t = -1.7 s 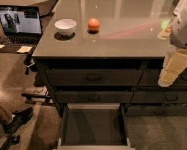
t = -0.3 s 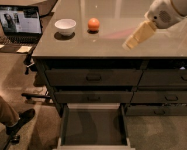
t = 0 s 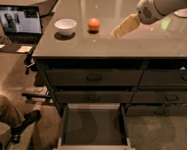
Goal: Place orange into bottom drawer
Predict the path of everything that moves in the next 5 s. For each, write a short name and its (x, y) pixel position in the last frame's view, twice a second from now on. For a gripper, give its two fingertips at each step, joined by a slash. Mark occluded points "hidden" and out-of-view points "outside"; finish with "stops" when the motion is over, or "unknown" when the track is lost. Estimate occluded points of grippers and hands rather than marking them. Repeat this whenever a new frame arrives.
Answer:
robot gripper: (112, 36)/(129, 24) (107, 28)/(122, 20) (104, 26)/(117, 19) (102, 27)/(114, 20) (101, 28)/(112, 21) (100, 27)/(110, 22) (99, 27)/(109, 23) (95, 22)/(104, 19) (89, 22)/(99, 19) (86, 23)/(96, 19) (83, 24)/(93, 20)

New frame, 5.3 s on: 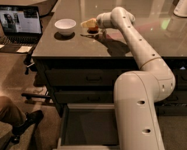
orange: (93, 25) (93, 25) (93, 24) (92, 23) (94, 21) (98, 19) (104, 19) (112, 20) (120, 21) (126, 24) (125, 26)
robot gripper: (81, 25)/(91, 21) (82, 25)/(90, 21) (84, 26)/(91, 22) (86, 27)/(90, 22) (88, 25)/(92, 20) (91, 23)/(95, 18) (96, 24)/(100, 18) (104, 27)/(108, 20) (112, 29)/(116, 22) (118, 33)/(121, 25) (117, 35)/(121, 27)

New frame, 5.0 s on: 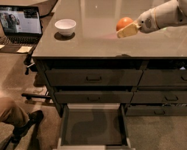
orange: (125, 26) (122, 31) (122, 40) (119, 56) (110, 76) (103, 91) (101, 98) (95, 107) (91, 119) (84, 122) (79, 123)
robot gripper: (117, 35)/(121, 27) (114, 40)/(118, 32) (114, 50)/(117, 40) (111, 66)/(115, 56) (103, 86)/(106, 76) (97, 100)/(100, 91) (94, 107)/(98, 98) (90, 116)/(92, 107) (86, 128)/(88, 119) (79, 129)/(81, 122) (75, 131)/(77, 123)

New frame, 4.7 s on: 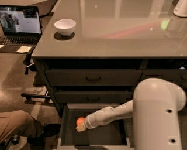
orange: (81, 122) (79, 123) (80, 123) (82, 124) (83, 127) (83, 125) (84, 124) (85, 123) (86, 122) (86, 123) (86, 125)
robot gripper: (77, 130)/(79, 122) (74, 131)/(76, 123) (76, 131)/(78, 123) (79, 132)/(81, 123) (81, 134)/(82, 123) (82, 133)/(83, 121) (83, 131)/(84, 120) (84, 130)/(84, 119) (85, 129)/(85, 118) (85, 130)/(86, 119) (86, 131)/(86, 120)

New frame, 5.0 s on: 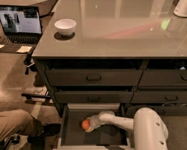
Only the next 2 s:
orange: (86, 125) (86, 125) (86, 125) (88, 126) (89, 127)
robot gripper: (86, 131)/(86, 120) (86, 132)/(86, 120) (86, 132)/(86, 121) (88, 134)/(87, 119) (89, 138)/(88, 115)

